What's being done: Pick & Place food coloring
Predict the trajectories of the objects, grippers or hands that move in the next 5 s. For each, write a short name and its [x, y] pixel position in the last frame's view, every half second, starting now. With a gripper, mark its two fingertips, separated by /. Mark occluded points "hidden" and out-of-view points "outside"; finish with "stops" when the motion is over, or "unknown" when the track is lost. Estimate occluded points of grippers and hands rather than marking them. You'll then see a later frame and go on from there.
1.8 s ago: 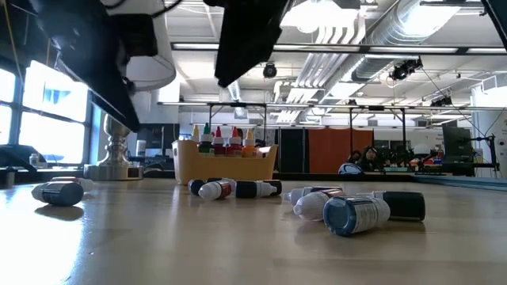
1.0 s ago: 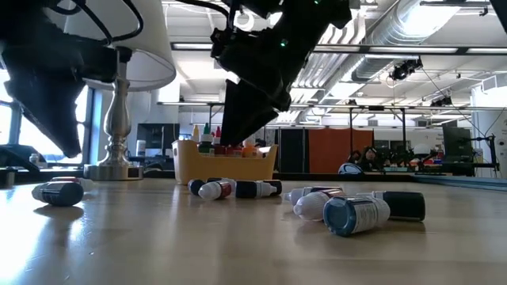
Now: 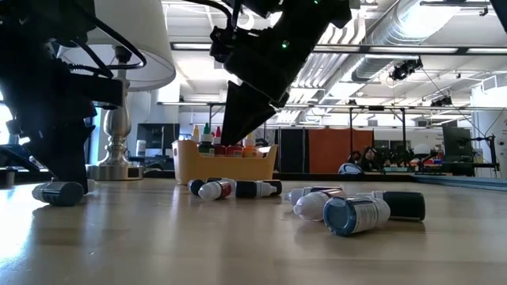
small red food coloring bottle: [74, 185] [90, 181] hidden hidden hidden hidden hidden hidden hidden hidden hidden
small navy food coloring bottle: [255, 189] [255, 189] [255, 189] [255, 189] [255, 189] [255, 189] [255, 189] [259, 190] [269, 191] stops
robot's left gripper: [83, 189]/[90, 195] [103, 182]/[104, 183] [210, 115]/[213, 116] [206, 135]/[211, 137] [213, 134]/[220, 135] [191, 101]/[192, 102] [134, 36]/[136, 37] [104, 72]/[100, 69] [102, 76]/[96, 73] stops
robot's right gripper: [224, 143]/[229, 142] [272, 130]/[273, 128] [331, 105]/[334, 101] [336, 99]/[341, 98] [313, 110]/[318, 110] [297, 99]/[296, 102] [263, 80]/[262, 81] [241, 132]/[240, 133] [243, 175]/[242, 172] [257, 195]/[255, 190] [239, 164]/[241, 163]

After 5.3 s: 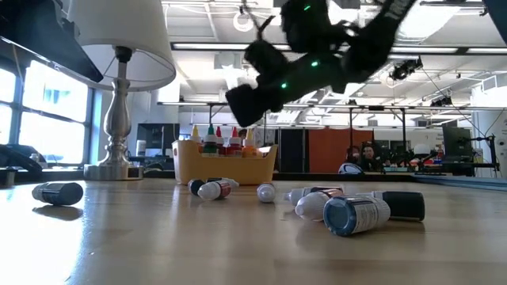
small navy food coloring bottle: [266, 192] [269, 192] [269, 192] [269, 192] [261, 191] [241, 174] [215, 147] hidden hidden hidden hidden
small red-labeled food coloring bottle: [215, 190] [215, 190] [215, 190] [215, 190] [215, 190] [207, 189] [194, 188] stops
robot's left gripper: [102, 76]/[96, 72] [102, 74]/[96, 70] [102, 74]/[95, 69] [102, 73]/[96, 68] [103, 71]/[97, 65] [104, 71]/[98, 64] [103, 72]/[96, 65] [103, 71]/[97, 65] [105, 70]/[98, 64] [71, 95]/[54, 88] [73, 139]/[36, 140]
robot's right gripper: [233, 109]/[239, 106] [226, 138]/[229, 137] [235, 147]/[234, 147] [268, 162]/[253, 158] [272, 185]/[253, 181] [262, 207]/[250, 203] [216, 158]/[211, 156] [236, 141]/[237, 138] [239, 145]/[239, 141] [231, 128]/[232, 120] [277, 149]/[274, 142]

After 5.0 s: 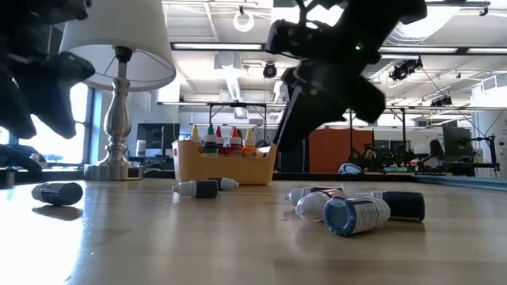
small dark food coloring bottle: [58, 193] [58, 193] [108, 173] [192, 139] [212, 141] hidden hidden hidden hidden hidden hidden
small blue food coloring bottle: [189, 187] [189, 187] [189, 187] [189, 187] [189, 187] [189, 187] [189, 187] [189, 187] [189, 187] [183, 187] [177, 187]
robot's left gripper: [73, 139]/[36, 140] [86, 204]/[40, 219] [80, 205]/[64, 209] [204, 140]/[201, 144] [223, 143]/[224, 145] [223, 148]/[226, 152] [234, 109]/[231, 112] [150, 89]/[140, 93] [163, 102]/[154, 98] [175, 157]/[169, 158] [211, 173]/[199, 178]
robot's right gripper: [277, 149]/[274, 142] [284, 152]/[280, 148] [403, 171]/[397, 163] [415, 157]/[407, 147] [399, 161]/[392, 152] [375, 165]/[370, 157] [359, 170]/[357, 163] [372, 123]/[372, 120] [326, 52]/[324, 62] [310, 58]/[308, 65] [312, 61]/[309, 67]

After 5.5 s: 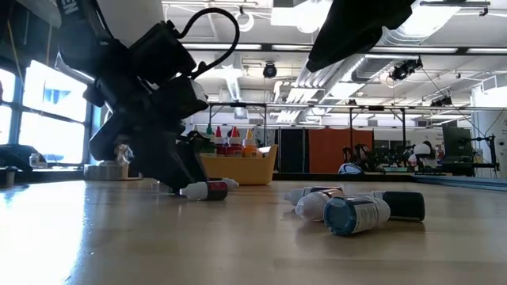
robot's left gripper: [206, 200]/[194, 205] [204, 183]/[195, 181] [190, 195]/[180, 196] [205, 184]/[203, 184] [252, 110]/[253, 113] [234, 149]/[238, 152] [245, 123]/[249, 126] [216, 56]/[215, 57] [143, 27]/[140, 26] [133, 95]/[128, 92] [132, 104]/[128, 102]
robot's right gripper: [313, 61]/[309, 68] [321, 59]/[315, 68] [321, 59]/[315, 68] [326, 58]/[320, 70] [351, 57]/[341, 73] [351, 60]/[341, 75] [293, 62]/[292, 63] [283, 69]/[287, 76] [291, 101]/[292, 106] [270, 88]/[273, 93] [268, 103]/[270, 108]

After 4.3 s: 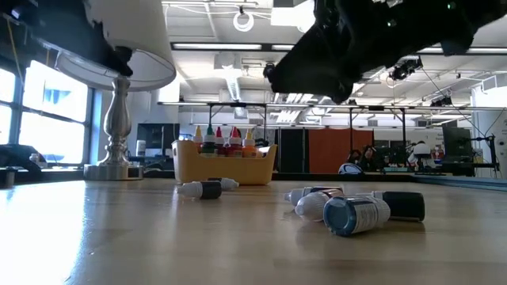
small red-labeled food coloring bottle: [200, 190] [200, 190] [200, 190] [200, 190] [199, 190] [198, 189] [207, 177] [233, 146] [243, 134] [243, 134] hidden
robot's left gripper: [133, 71]/[128, 68] [132, 104]/[128, 101] [131, 106]/[126, 104] [133, 104]/[130, 102] [132, 105]/[128, 103] [129, 107]/[125, 104] stops
robot's right gripper: [269, 80]/[272, 89] [269, 103]/[273, 106] [265, 95]/[267, 101] [207, 103]/[212, 113] [193, 198]/[199, 194] [198, 207]/[202, 204] [187, 153]/[190, 152] [231, 130]/[235, 128] [238, 135]/[242, 134] [237, 135]/[241, 134] [246, 148]/[250, 147]

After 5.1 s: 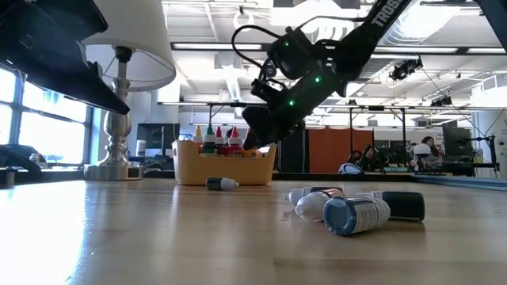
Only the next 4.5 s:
small green food coloring bottle: [222, 184] [222, 184] [222, 184] [222, 184] [224, 163] [227, 131] hidden hidden hidden hidden
robot's left gripper: [129, 108]/[123, 105] [129, 107]/[124, 105] [129, 107]/[124, 105] [130, 107]/[124, 105] [129, 107]/[124, 105] [129, 108]/[124, 105] [129, 108]/[123, 106] [143, 79]/[135, 70] [226, 87]/[218, 77] [320, 169]/[313, 173]
robot's right gripper: [245, 147]/[249, 146] [228, 137]/[234, 137] [219, 160]/[226, 158] [216, 194]/[224, 191] [216, 189]/[219, 188] [227, 132]/[231, 132] [228, 143]/[236, 143] [244, 59]/[246, 64] [394, 124]/[383, 130] [424, 150]/[417, 155]

